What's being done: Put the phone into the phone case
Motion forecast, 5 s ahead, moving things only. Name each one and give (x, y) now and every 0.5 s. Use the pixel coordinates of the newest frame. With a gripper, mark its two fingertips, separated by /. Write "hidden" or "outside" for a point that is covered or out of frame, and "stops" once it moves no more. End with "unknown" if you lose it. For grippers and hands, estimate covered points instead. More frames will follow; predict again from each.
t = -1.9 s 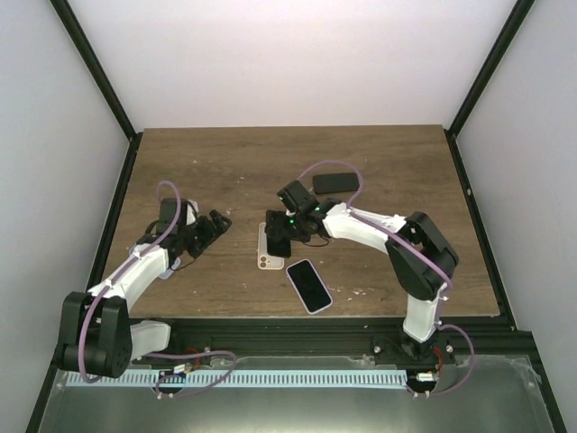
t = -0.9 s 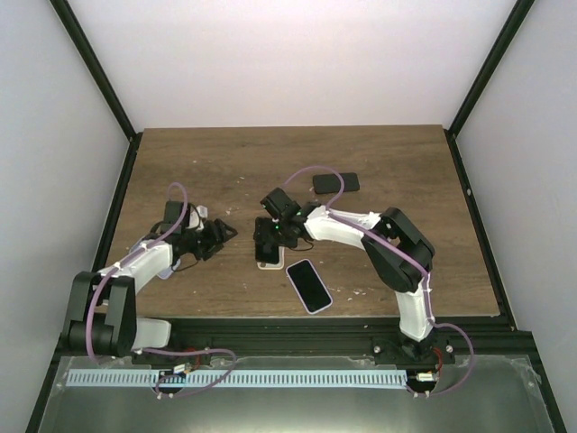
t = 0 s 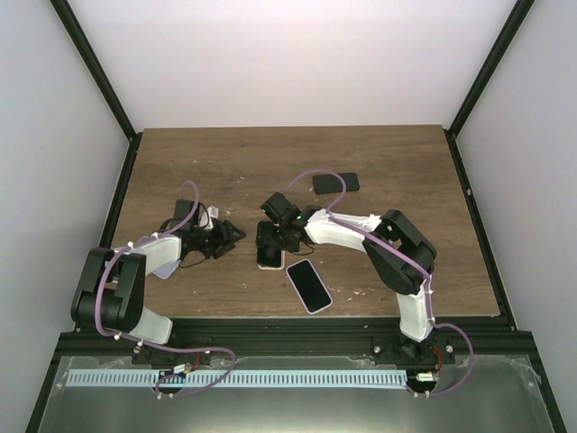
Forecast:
robot's left gripper: (235, 244)/(245, 234) (243, 244)/(252, 236) (250, 244)/(257, 238) (250, 254)/(257, 249) (256, 256)/(259, 253) (260, 251)/(262, 250) (259, 250)/(265, 246) (259, 237)/(265, 234) (263, 236)/(265, 235) (260, 238)/(263, 236) (257, 248)/(263, 245)
robot's right gripper: (257, 240)/(281, 244) (264, 240)/(289, 244) (280, 246)/(291, 247) (281, 250)/(289, 251) (282, 253)/(287, 253) (281, 253)/(285, 254) (283, 252)/(287, 253) (286, 248)/(293, 249) (281, 245)/(286, 246) (279, 243)/(284, 243) (276, 244)/(284, 245)

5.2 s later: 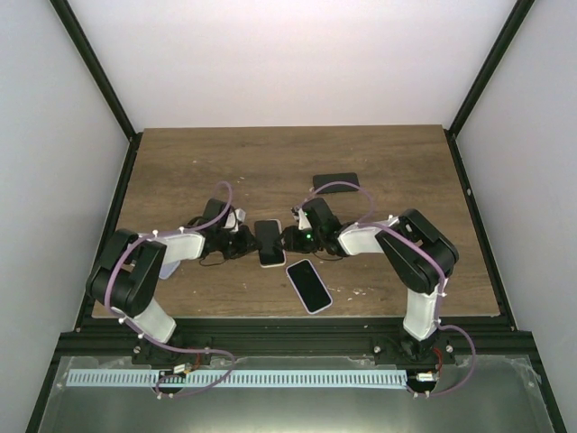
black phone: (270, 243) (267, 243) (265, 243) (264, 242) (264, 241) (264, 241) (263, 240) (261, 240) stops
pale pink phone case: (270, 244) (268, 244) (265, 244) (264, 243) (265, 242) (264, 242) (263, 241) (262, 240) stops
robot's left gripper: (259, 246)/(261, 245) (257, 247)/(260, 244) (247, 244)/(255, 239) (252, 235)/(255, 233) (255, 231)/(256, 231) (251, 238)/(257, 235) (251, 244)/(255, 242) (249, 244)/(251, 243) stops
robot's right gripper: (275, 243)/(283, 244) (273, 240)/(280, 243) (272, 239)/(279, 241) (274, 236)/(279, 237) (273, 236)/(277, 237) (271, 235)/(277, 237) (268, 241)/(277, 244) (265, 237)/(273, 241) (265, 234)/(271, 239) (263, 233)/(268, 238) (262, 240)/(266, 243)

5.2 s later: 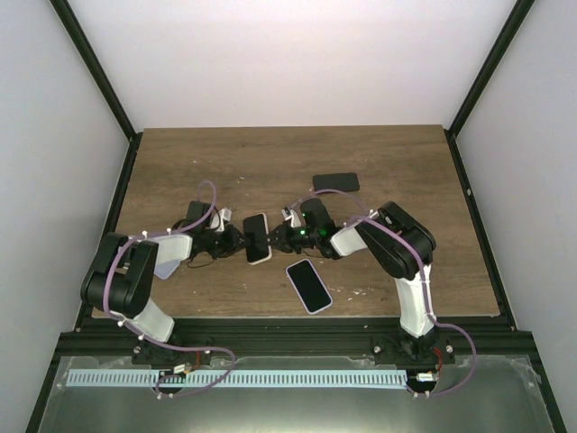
black phone: (257, 238) (261, 235) (262, 228) (262, 227) (261, 216) (260, 205) (261, 206) (262, 209) (287, 216) (321, 239) (327, 249)
pale pink phone case: (258, 239) (261, 235) (262, 228) (262, 227) (261, 216) (260, 205) (261, 206) (262, 209) (287, 216) (321, 239) (327, 249)
robot's left gripper: (246, 244)/(250, 242) (234, 226)/(245, 217) (241, 214)/(244, 208) (246, 209)/(246, 208) (244, 216)/(247, 209) (252, 233)/(254, 228) (252, 231)/(253, 229) (248, 234)/(253, 227) (222, 226)/(239, 211) (167, 250)/(180, 232) (137, 270)/(145, 253)
robot's right gripper: (262, 242)/(264, 243) (269, 238)/(270, 239) (272, 232)/(272, 233) (271, 234)/(270, 235) (270, 225)/(270, 226) (268, 211)/(268, 212) (268, 212)/(269, 213) (269, 215)/(270, 216) (293, 223)/(295, 223) (327, 243)/(329, 244) (334, 258)/(336, 259)

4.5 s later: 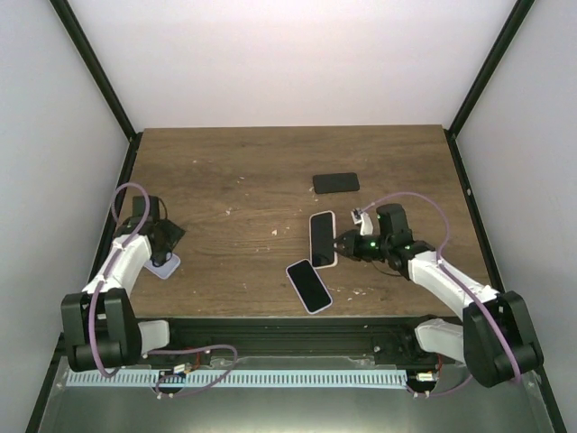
black phone: (323, 240) (328, 250) (332, 257) stops
pale pink phone case: (323, 240) (328, 250) (332, 257) stops
lavender phone case: (155, 258) (155, 258) (160, 255) (179, 247) (198, 238) (210, 237) (220, 239) (227, 239) (227, 239) (232, 241) (240, 245)
robot's left gripper: (164, 252)/(176, 233) (138, 271)/(146, 254) (146, 262)/(151, 251) (153, 255)/(153, 255) (182, 241)/(182, 241) (212, 242)/(212, 242) (216, 241)/(216, 241) (216, 240)/(216, 240) (215, 240)/(215, 240) (219, 241)/(219, 241) (231, 248)/(231, 248)
robot's right gripper: (328, 245)/(330, 246) (335, 258)/(337, 259) (337, 258)/(346, 262) (338, 233)/(362, 245) (335, 187)/(360, 196) (320, 175)/(341, 163) (328, 171)/(347, 161) (327, 175)/(346, 167) (328, 184)/(345, 177) (328, 196)/(345, 191) (320, 195)/(342, 184)

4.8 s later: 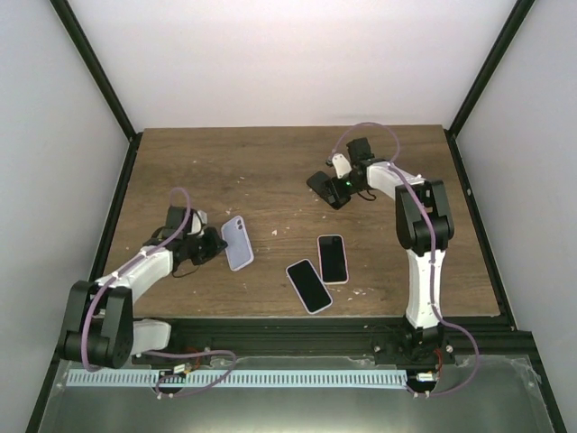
black phone: (328, 190) (328, 190) (328, 190) (324, 194) (310, 206) (279, 226) (251, 245) (249, 246) (247, 247) stops
lavender phone case: (237, 244) (243, 247) (248, 249) (250, 249) stops
robot's left gripper: (226, 244)/(226, 244) (234, 250)/(234, 250) (236, 249)/(237, 248) (231, 245)/(243, 236) (214, 249)/(236, 232) (199, 241)/(217, 223) (198, 243)/(214, 224) (200, 246)/(215, 228) (203, 246)/(216, 229) (205, 245)/(218, 229) (209, 246)/(220, 231)
robot's right gripper: (321, 196)/(342, 187) (321, 196)/(342, 184) (318, 197)/(339, 184) (319, 194)/(337, 185) (300, 210)/(319, 201) (269, 226)/(289, 219) (240, 245)/(262, 242) (237, 249)/(259, 249) (234, 244)/(256, 245) (235, 242)/(257, 243) (234, 242)/(259, 242)

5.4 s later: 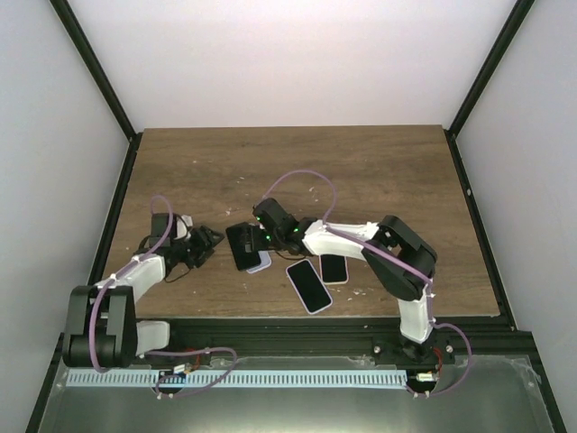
lavender phone case: (253, 248) (253, 248) (253, 248) (253, 248) (253, 248) (253, 248) (252, 248) (249, 249) (244, 250) stops
robot's left gripper: (214, 248)/(223, 235) (228, 250)/(236, 240) (232, 248)/(239, 240) (234, 248)/(239, 242) (238, 247)/(241, 244) (239, 246)/(242, 243) (239, 249)/(242, 246) (238, 248)/(247, 240) (230, 248)/(241, 239) (217, 243)/(228, 236) (228, 242)/(232, 240)
robot's right gripper: (242, 239)/(262, 237) (262, 240)/(272, 239) (261, 244)/(269, 244) (262, 249)/(269, 249) (261, 251)/(268, 252) (260, 252)/(267, 253) (262, 255)/(269, 256) (262, 255)/(268, 256) (263, 244)/(270, 245) (260, 245)/(266, 245) (250, 240)/(255, 240)

